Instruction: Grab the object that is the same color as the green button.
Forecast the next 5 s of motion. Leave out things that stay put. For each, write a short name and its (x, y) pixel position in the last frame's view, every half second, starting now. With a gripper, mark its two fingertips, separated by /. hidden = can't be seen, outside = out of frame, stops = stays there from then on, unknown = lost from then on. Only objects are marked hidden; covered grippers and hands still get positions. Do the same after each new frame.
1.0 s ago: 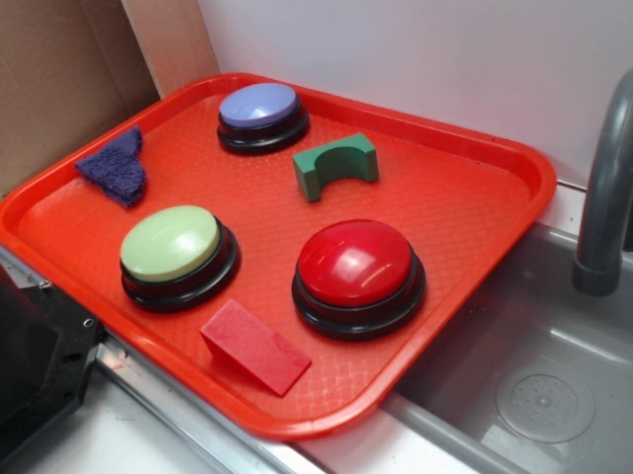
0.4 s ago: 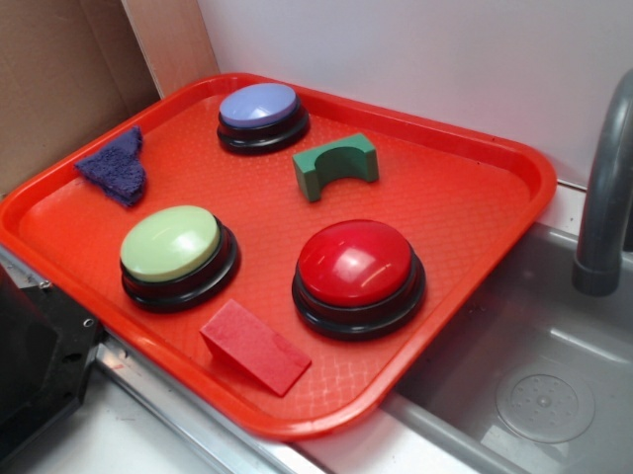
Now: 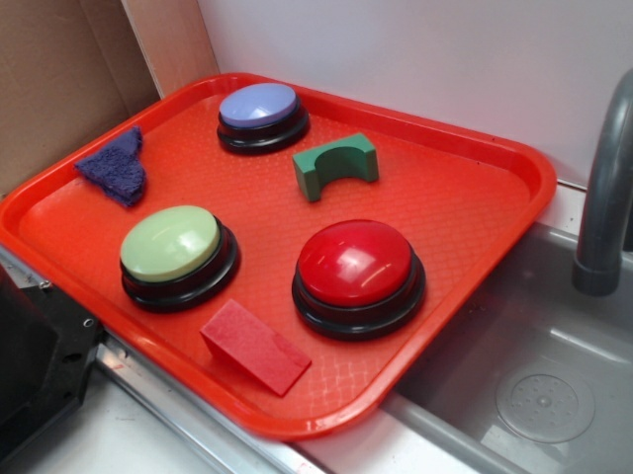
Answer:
green arch block: (335, 165) (335, 165) (335, 165) (335, 165) (335, 165) (335, 165) (335, 165) (335, 165) (331, 168) (326, 171) (322, 173)
robot gripper: outside outside outside outside (290, 43)/(274, 23) (307, 113)/(285, 79) (320, 159)/(295, 118) (330, 171)/(306, 129) (328, 182)/(312, 147) (323, 193)/(315, 167) (319, 199)/(318, 179)

